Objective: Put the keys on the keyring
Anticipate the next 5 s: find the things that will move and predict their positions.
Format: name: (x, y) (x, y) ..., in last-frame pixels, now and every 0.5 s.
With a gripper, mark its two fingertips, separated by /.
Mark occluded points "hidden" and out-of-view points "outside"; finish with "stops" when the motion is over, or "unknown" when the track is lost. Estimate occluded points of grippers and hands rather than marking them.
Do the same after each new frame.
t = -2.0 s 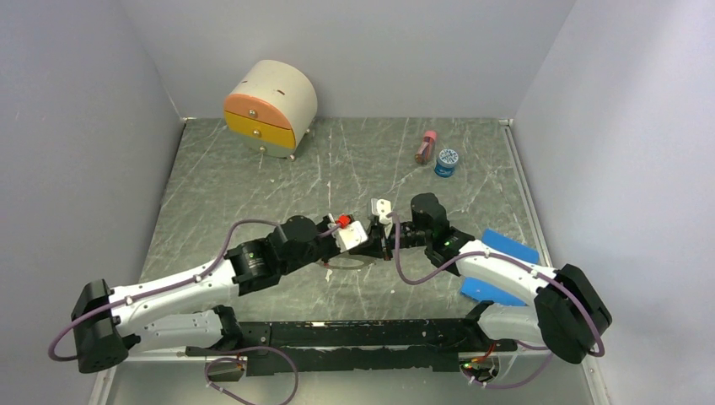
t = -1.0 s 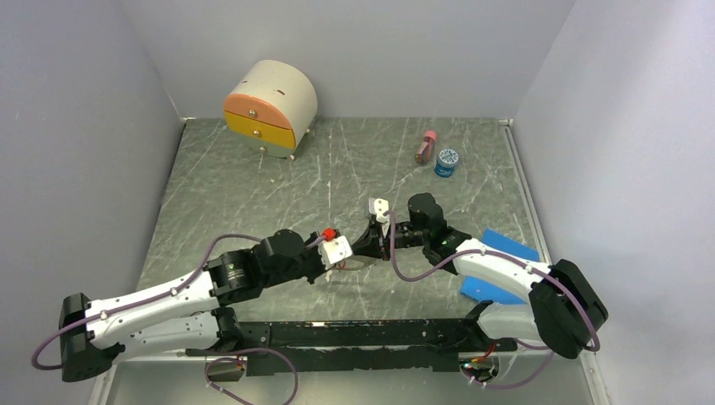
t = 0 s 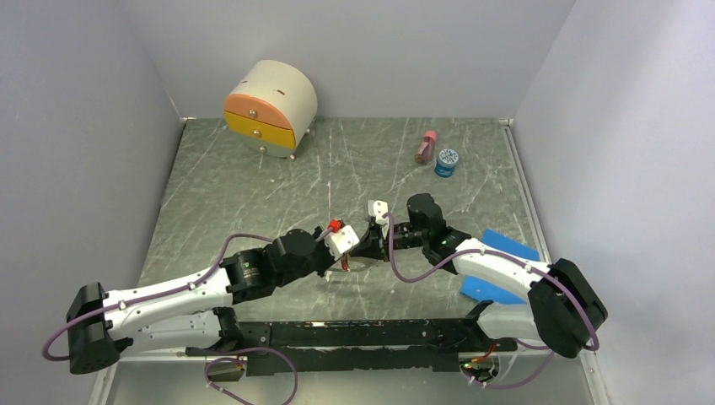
robot's left gripper: (343, 245)/(343, 245) (348, 249)/(348, 249) (350, 255)/(350, 255) (346, 257)/(346, 257) (344, 259)/(344, 259) (339, 264)/(341, 268) (324, 242)/(341, 262) (328, 236)/(341, 247) (340, 253)/(345, 257) (343, 258)/(343, 258) (345, 261)/(345, 261)

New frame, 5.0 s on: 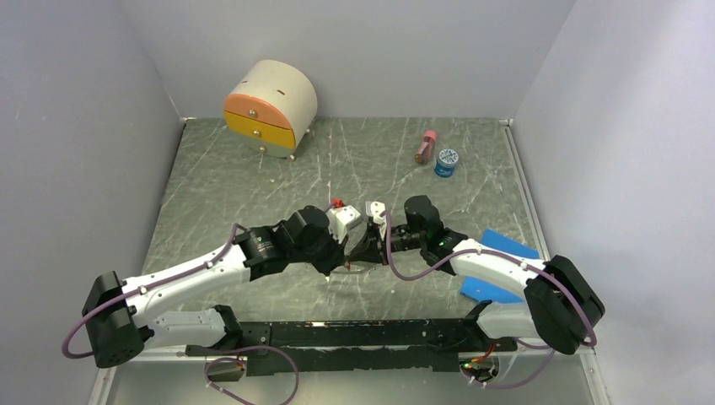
large metal keyring: (350, 264) (351, 261) (350, 261) (350, 261) (349, 262) (347, 262) (347, 261) (345, 263) (342, 266) (339, 270) (340, 277)
key with red tag: (347, 264) (346, 262) (346, 263) (346, 263) (346, 263) (346, 262) (345, 261) hidden hidden (328, 271) (328, 273)
key with red tag: hidden hidden hidden hidden hidden hidden hidden (323, 266) (317, 273) (310, 280) (311, 289)
robot's left gripper: (345, 261)/(345, 261) (329, 252)/(340, 266) (338, 257)/(342, 267) (344, 251)/(346, 259) (345, 250)/(346, 254) (346, 250)/(347, 252) (339, 249)/(339, 249) (330, 255)/(330, 255) (327, 257)/(327, 257) (332, 257)/(332, 257) (330, 250)/(333, 259)
robot's right gripper: (348, 256)/(348, 256) (347, 253)/(347, 252) (347, 253)/(347, 252) (347, 253)/(347, 252) (347, 254)/(347, 253) (347, 253)/(347, 253) (346, 259)/(347, 238) (345, 254)/(345, 233) (338, 259)/(337, 245) (333, 260)/(332, 254) (330, 257)/(330, 256)

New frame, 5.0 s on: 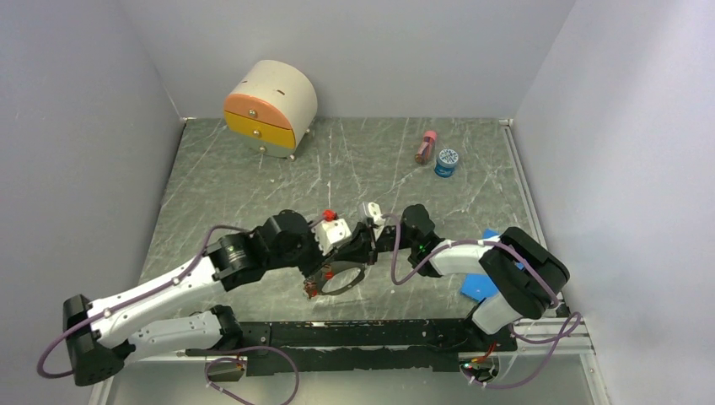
large metal keyring: (340, 277) (338, 279) (343, 280) (344, 277) (345, 277) (349, 268) (351, 260) (351, 260) (351, 260) (348, 257) (343, 253)
key with red tag: (328, 273) (328, 271) (332, 271) (335, 272) (336, 271) (338, 259) (342, 250) (341, 252) (341, 254) (337, 252) (331, 246)
key with red tag: (311, 289) (309, 289) (314, 290) (317, 288) (320, 290) (321, 289) hidden hidden (324, 269) (323, 263) (322, 255)
robot's left gripper: (329, 250)/(333, 259) (314, 249)/(324, 265) (326, 258)/(330, 267) (331, 265)/(331, 265) (332, 262)/(336, 277) (316, 237)/(329, 255) (336, 236)/(344, 245) (342, 234)/(346, 240) (343, 238)/(343, 238) (338, 238)/(338, 238) (327, 240)/(327, 240)
robot's right gripper: (330, 257)/(330, 257) (331, 255)/(331, 254) (333, 256)/(333, 255) (333, 257)/(333, 256) (334, 257)/(334, 256) (339, 244)/(339, 243) (345, 234)/(345, 234) (346, 236)/(346, 236) (345, 237)/(346, 236) (347, 241)/(359, 209) (345, 234)/(360, 204)

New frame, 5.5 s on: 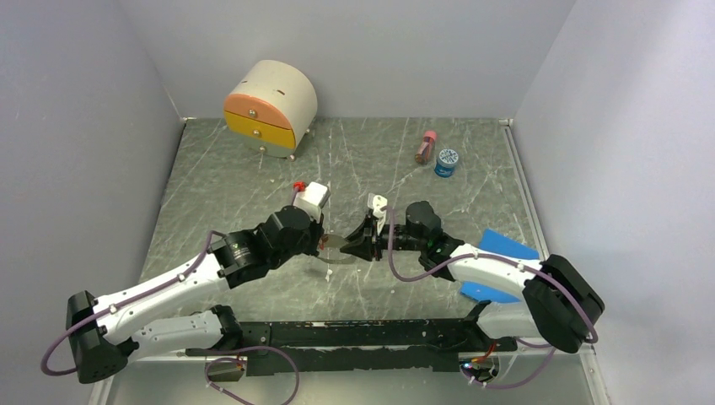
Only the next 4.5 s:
large metal keyring: (337, 248) (334, 256) (331, 253) (332, 256) (337, 258) (333, 263) (328, 269) stops
key with red tag: (324, 241) (326, 243) (328, 235) (335, 239) (346, 240) (346, 238) (340, 238) stops
key with red tag: (321, 246) (323, 247) (323, 252) (326, 262) (327, 269) (318, 267) (304, 263) stops
robot's left gripper: (323, 230)/(323, 230) (323, 231)/(323, 231) (326, 235)/(326, 235) (336, 233)/(336, 233) (338, 230)/(338, 230) (296, 236)/(320, 243) (265, 222)/(293, 219) (218, 219)/(246, 207) (219, 212)/(248, 207) (222, 203)/(250, 200)
robot's right gripper: (340, 249)/(341, 242) (335, 264)/(336, 253) (336, 264)/(340, 237) (352, 247)/(362, 223) (358, 238)/(372, 218) (365, 231)/(383, 216) (411, 204)/(441, 202) (445, 210)/(477, 213) (457, 199)/(489, 205) (461, 195)/(492, 203)

